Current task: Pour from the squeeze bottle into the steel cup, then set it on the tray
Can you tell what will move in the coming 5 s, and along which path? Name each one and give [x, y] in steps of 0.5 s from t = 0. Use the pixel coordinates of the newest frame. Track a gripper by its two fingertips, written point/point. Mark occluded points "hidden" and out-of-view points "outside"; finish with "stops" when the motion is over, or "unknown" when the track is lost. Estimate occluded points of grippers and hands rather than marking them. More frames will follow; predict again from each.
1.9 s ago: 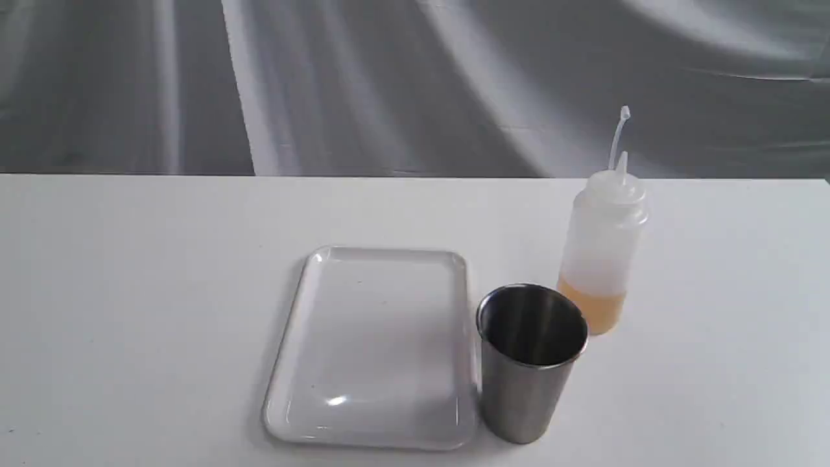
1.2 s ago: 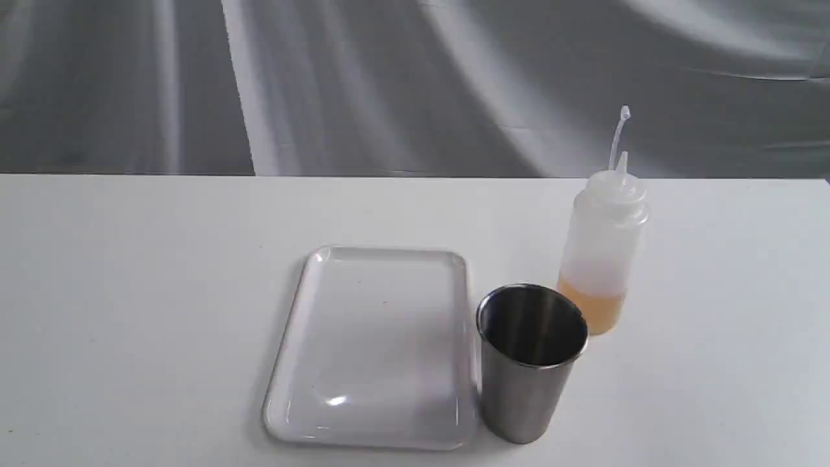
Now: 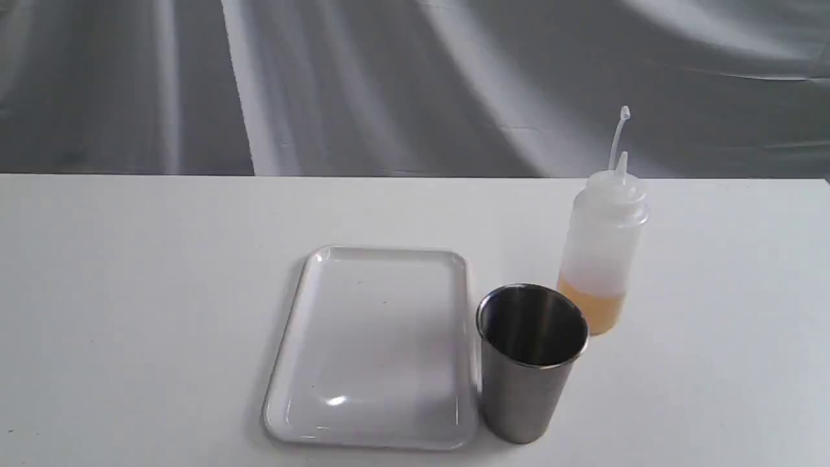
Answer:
robot's right gripper: outside outside outside outside outside [769, 119]/[769, 119] [717, 197]/[717, 197] [722, 253]/[722, 253] [706, 190]/[706, 190] [660, 265]/[660, 265] [694, 272]/[709, 263]

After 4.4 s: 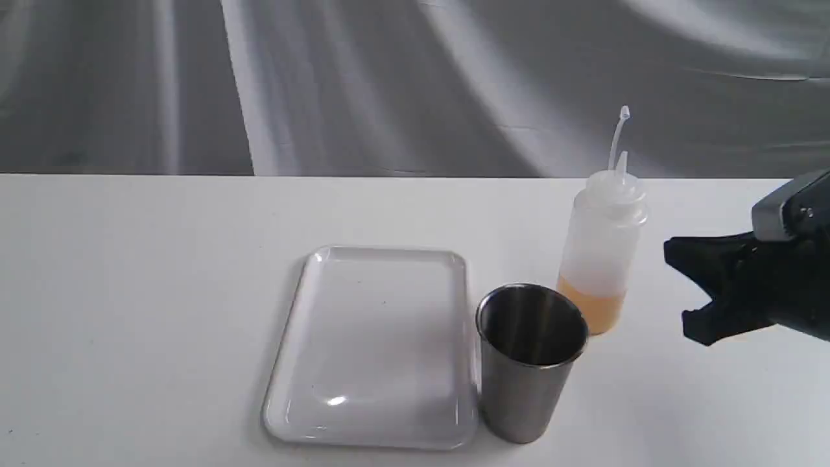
robot's right gripper: [672, 246]/[672, 246] [679, 291]/[688, 285] [695, 242]/[723, 221] [656, 268]/[711, 226] [653, 274]/[705, 236] [641, 308]/[688, 278] [636, 331]/[686, 277] [634, 301]/[681, 241] [609, 310]/[656, 255] [592, 295]/[642, 247] [562, 286]/[611, 238]

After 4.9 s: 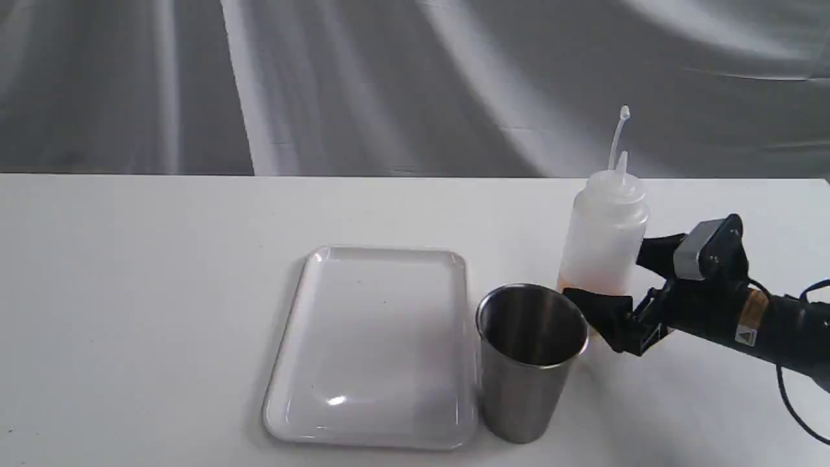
translucent squeeze bottle with amber liquid: [602, 250] [602, 250] [600, 249] [594, 243] [597, 229] [627, 169] [685, 53] [733, 89] [781, 125] [801, 135] [814, 130]
robot's right gripper: [566, 296]/[614, 247] [549, 277]/[601, 234] [540, 281]/[594, 238] [533, 276]/[585, 232] [542, 269]/[576, 240] [575, 183]/[614, 153] [621, 90]/[669, 49] [712, 129]/[780, 91] [708, 178]/[776, 134] [748, 176]/[829, 141] [745, 166]/[826, 137]

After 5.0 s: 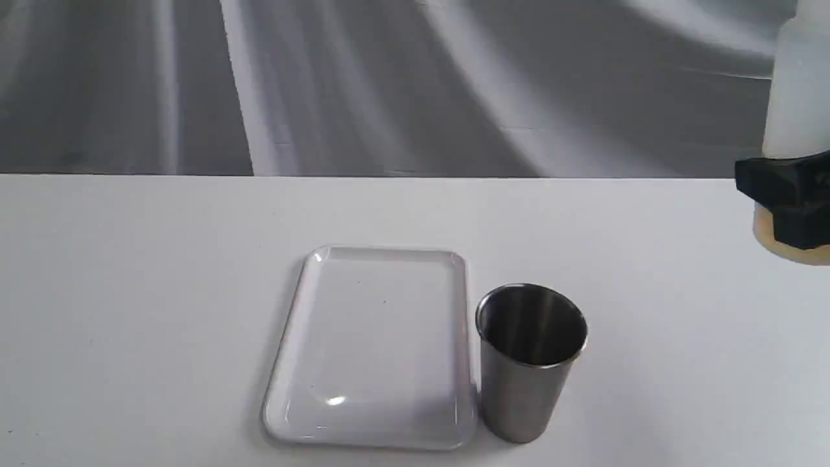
translucent squeeze bottle with amber liquid: [814, 130] [823, 110] [829, 112] [816, 178] [786, 226] [748, 253] [713, 260] [693, 237] [677, 243] [682, 248] [677, 242]
robot's right gripper: [745, 166]/[826, 137] [766, 114]/outside [797, 138]/outside [800, 229]/outside [781, 279]/[825, 198] [788, 288]/[804, 205] [752, 288]/[756, 205] [737, 265]/[734, 184] [732, 259]/[714, 182] [747, 255]/[723, 179] [742, 229]/[715, 154]

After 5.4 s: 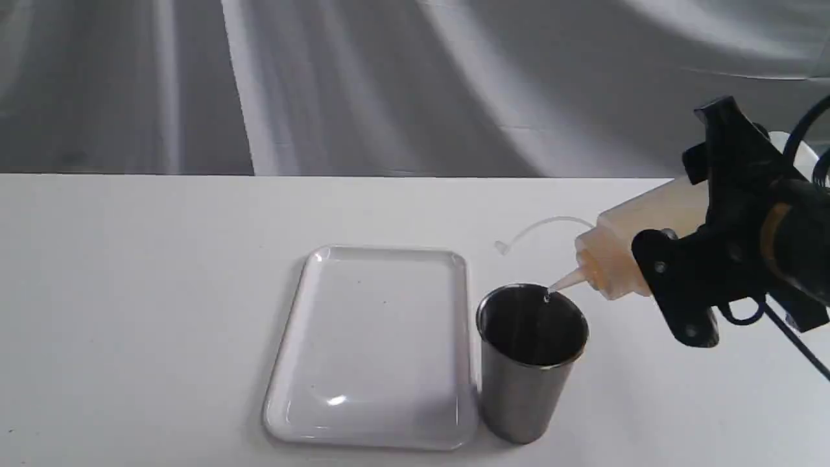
translucent squeeze bottle with amber liquid: [668, 233] [672, 235] [672, 231] [668, 211] [676, 200] [730, 156] [711, 93] [672, 62] [484, 54] [372, 67] [373, 52]
robot's right gripper: [729, 228]/[696, 156] [735, 226]/[699, 155] [733, 227]/[700, 154] [717, 230]/[711, 149] [716, 237]/[733, 154] [726, 216]/[796, 148] [655, 171]/[736, 110] [582, 103]/[668, 51] [412, 110]/[488, 53] [311, 136]/[382, 74] [309, 117]/[383, 64]

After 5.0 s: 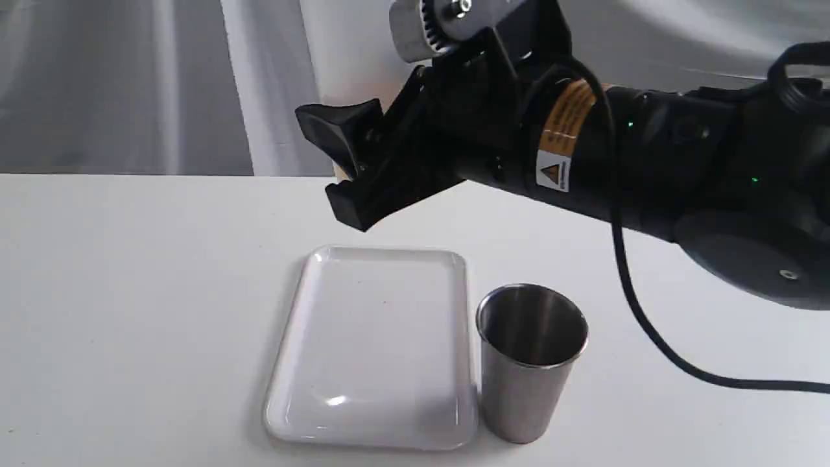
translucent squeeze bottle with amber liquid: [373, 52] [367, 74] [344, 131] [339, 152] [333, 192] [356, 247] [338, 268] [321, 289] [320, 293] [343, 312] [332, 285]
robot's right gripper: [309, 117]/[383, 64] [294, 113]/[371, 71] [272, 194]/[340, 160] [274, 195]/[342, 165] [298, 213]/[379, 193] [303, 263]/[388, 254] [277, 290]/[361, 281] [258, 306]/[342, 294] [263, 305]/[346, 292] [297, 330]/[376, 320] [282, 278]/[361, 268]

